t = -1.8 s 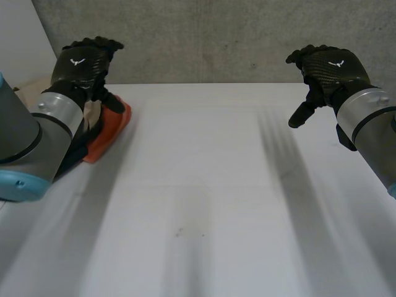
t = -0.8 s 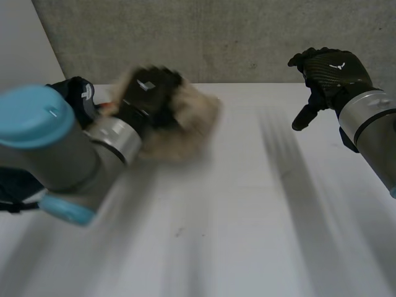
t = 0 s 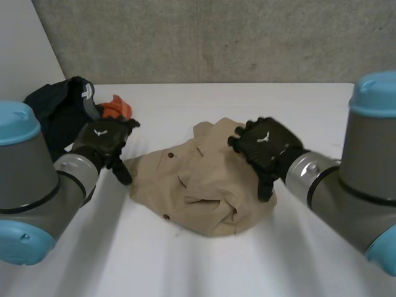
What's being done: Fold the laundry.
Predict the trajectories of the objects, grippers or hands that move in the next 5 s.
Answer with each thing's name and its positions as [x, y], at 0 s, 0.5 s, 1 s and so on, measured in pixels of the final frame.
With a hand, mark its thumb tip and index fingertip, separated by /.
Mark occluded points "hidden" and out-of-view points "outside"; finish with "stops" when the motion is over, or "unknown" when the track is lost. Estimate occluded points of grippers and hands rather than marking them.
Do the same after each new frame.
tan shorts: [204, 178] [206, 174] [204, 143] [153, 103] [131, 140] [197, 189] [193, 189] [206, 164] [223, 113] [216, 66] [224, 147]
left robot hand: [128, 182]/[138, 124] [139, 180]/[149, 138] [135, 131]/[142, 101] [146, 64]/[154, 25] [187, 97]/[205, 39] [168, 156]/[188, 98] [120, 198]/[134, 158] [99, 156]/[104, 133] [97, 78]/[94, 68] outside [153, 195]/[165, 159]
right robot hand: [264, 199]/[230, 142] [257, 196]/[231, 154] [265, 178]/[243, 137] [282, 163]/[263, 108] [288, 173]/[270, 115] [279, 172]/[263, 121] [240, 178]/[225, 138] [253, 144]/[236, 110] [291, 94]/[271, 62] outside [289, 152]/[278, 127]

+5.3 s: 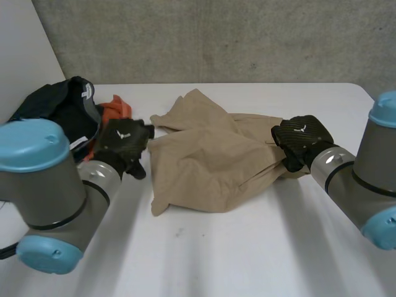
tan shorts: [217, 153] [217, 155] [229, 139] [234, 134] [232, 46] [220, 142] [222, 189] stops
left robot hand: [142, 176]/[152, 131] [163, 209]/[173, 178] [140, 144]/[146, 124] [154, 99]/[161, 72] outside [157, 196]/[174, 162] [146, 246]/[175, 198] [174, 140]/[193, 106] [166, 148]/[184, 116] [158, 157]/[174, 125] [150, 166]/[165, 134]
right robot hand: [289, 167]/[277, 139] [297, 173]/[284, 145] [317, 147]/[298, 118] [307, 102]/[292, 76] outside [287, 171]/[271, 145] [316, 247]/[285, 217] [316, 250]/[285, 218] [316, 249]/[286, 216] [317, 248]/[288, 214] [317, 246]/[289, 212]

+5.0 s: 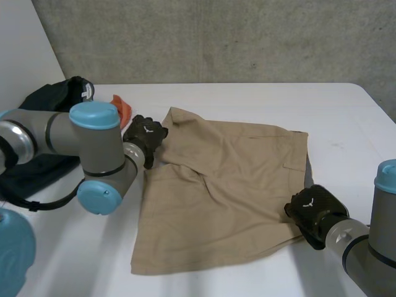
tan shorts: [222, 192] [224, 192] [226, 190] [229, 183] [226, 192] [231, 197] [237, 203] [241, 208] [240, 209] [238, 210] [239, 201]
left robot hand: [150, 166]/[165, 134] [153, 231]/[170, 193] [155, 276]/[173, 232] [153, 243]/[171, 197] [155, 288]/[174, 234] [152, 284]/[172, 228] [149, 280]/[171, 222] [146, 277]/[169, 218] [142, 278]/[169, 221] [138, 279]/[169, 223] [145, 254]/[171, 197]
right robot hand: [317, 246]/[289, 212] [318, 230]/[297, 199] [319, 218]/[303, 189] [322, 222]/[305, 192] [318, 227]/[301, 197] [323, 232]/[302, 201] [327, 236]/[302, 204] [332, 240]/[303, 207] [339, 239]/[305, 206] [345, 239]/[307, 204] [339, 232]/[308, 195]

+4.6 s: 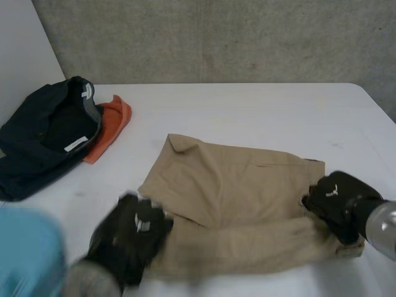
tan shorts: [238, 210] [239, 198] [240, 186] [244, 176] [260, 176] [234, 181] [227, 183] [227, 184] [227, 184] [228, 177] [252, 152]
left robot hand: [137, 280]/[169, 224] [147, 247]/[171, 190] [157, 214]/[174, 155] [163, 188]/[174, 128] [153, 188]/[164, 127] [145, 161]/[154, 100] [174, 183]/[186, 131] [199, 186]/[222, 133] [200, 164]/[237, 100] [196, 175]/[236, 111] [195, 177]/[234, 113]
right robot hand: [346, 239]/[307, 204] [337, 230]/[308, 193] [327, 222]/[309, 182] [318, 205]/[307, 166] [313, 159]/[298, 130] [243, 160]/[222, 108] [247, 185]/[230, 135] [269, 203]/[260, 155] [270, 212]/[267, 159] [260, 202]/[256, 161] [284, 150]/[283, 128]

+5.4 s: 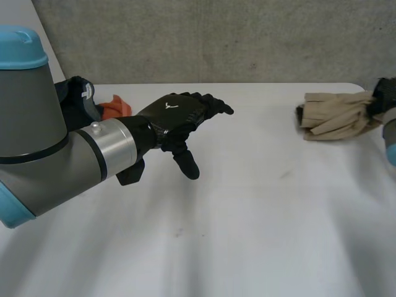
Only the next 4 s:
tan shorts: [340, 116] [362, 125] [366, 128] stops
dark navy shorts: [46, 139] [46, 139] [46, 139] [77, 147] [129, 161] [180, 174] [191, 177] [184, 158] [118, 145]
left robot hand: [194, 176]/[231, 112] [194, 177]/[231, 113] [131, 126]/[150, 61] [116, 105]/[129, 47] [144, 114]/[162, 65] [173, 122]/[194, 84] [114, 177]/[135, 143] [110, 159]/[123, 133] [84, 43]/[94, 26]
right robot hand: [370, 113]/[375, 94] outside [311, 87]/[306, 33] [310, 104]/[302, 50] [308, 132]/[296, 78] [307, 160]/[291, 106] [250, 224]/[233, 170] [243, 181]/[224, 132] [278, 85]/[263, 56]

